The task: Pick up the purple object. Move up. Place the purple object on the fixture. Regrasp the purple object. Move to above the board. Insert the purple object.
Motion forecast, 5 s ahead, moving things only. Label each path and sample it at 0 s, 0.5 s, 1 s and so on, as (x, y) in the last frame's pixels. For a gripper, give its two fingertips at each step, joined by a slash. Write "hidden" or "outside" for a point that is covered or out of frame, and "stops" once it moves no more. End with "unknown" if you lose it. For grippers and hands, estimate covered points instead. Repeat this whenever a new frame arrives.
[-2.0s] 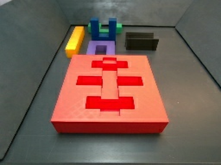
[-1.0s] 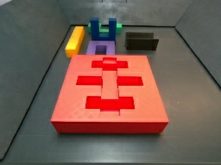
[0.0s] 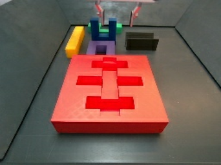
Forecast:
gripper: (130, 24)/(103, 23) (130, 34)/(105, 34) (131, 41)/(107, 40) (132, 44)/(108, 43) (130, 48)/(106, 47) (128, 50)/(105, 48) (124, 53)/(102, 51) (123, 56)/(100, 54) (116, 56)/(106, 55) (116, 55)/(106, 54) (117, 54)/(107, 53)

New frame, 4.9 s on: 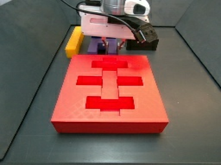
purple U-shaped block: (103, 47) (100, 49) (99, 38) (108, 34) (119, 29) (131, 25) (144, 24) (155, 24) (158, 19) (155, 13) (152, 10)
gripper: (117, 54)/(107, 53) (115, 56)/(105, 55) (115, 43)/(104, 42) (124, 37)/(112, 36) (137, 27)/(124, 28) (151, 18)/(137, 19) (166, 14)/(151, 17) (178, 13)/(163, 16) (182, 8)/(168, 11) (175, 4)/(163, 5) (172, 3)/(160, 3)

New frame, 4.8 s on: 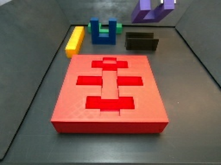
purple U-shaped block: (152, 10) (153, 10) (153, 10) (154, 9) (154, 16) (150, 23) (147, 29) (144, 33) (142, 35) stops
gripper: (173, 3)/(161, 3) (172, 2)/(159, 2) (173, 1)/(161, 1) outside (174, 8)/(162, 9) (168, 18)/(157, 18) (163, 25)/(152, 25) (165, 28)/(146, 28) (172, 19)/(148, 19) (177, 20)/(153, 18) (181, 24)/(156, 22)

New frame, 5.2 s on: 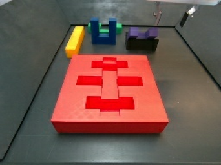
gripper: (182, 25)/(156, 24) (183, 27)/(156, 28) (181, 29)/(153, 29) (175, 24)/(148, 23) (176, 20)/(151, 18) (173, 19)/(149, 18) (168, 26)/(145, 25) (167, 31)/(144, 31) (165, 33)/(144, 33) (164, 33)/(143, 33) (159, 33)/(149, 33)

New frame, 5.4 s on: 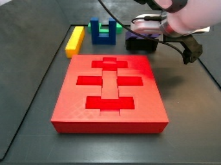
purple U-shaped block: (142, 34) (140, 34) (142, 23) hidden hidden hidden hidden hidden hidden (103, 6) (106, 32)
gripper: (158, 34)/(148, 34) (156, 34)/(146, 34) (156, 30)/(147, 30) outside outside outside outside outside outside outside (141, 20)/(119, 21)

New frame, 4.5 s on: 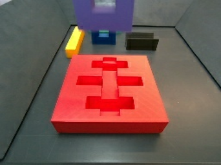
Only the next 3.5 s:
purple U-shaped block: (103, 6) (106, 32) (109, 57) (108, 73) (112, 82) (111, 86) (108, 88) (108, 92)
gripper: outside (141, 20)/(119, 21) (142, 42)/(119, 43) (140, 57)/(118, 58) (144, 72)/(122, 73) (141, 75)/(120, 76) (138, 77)/(117, 78) (136, 82)/(116, 82)

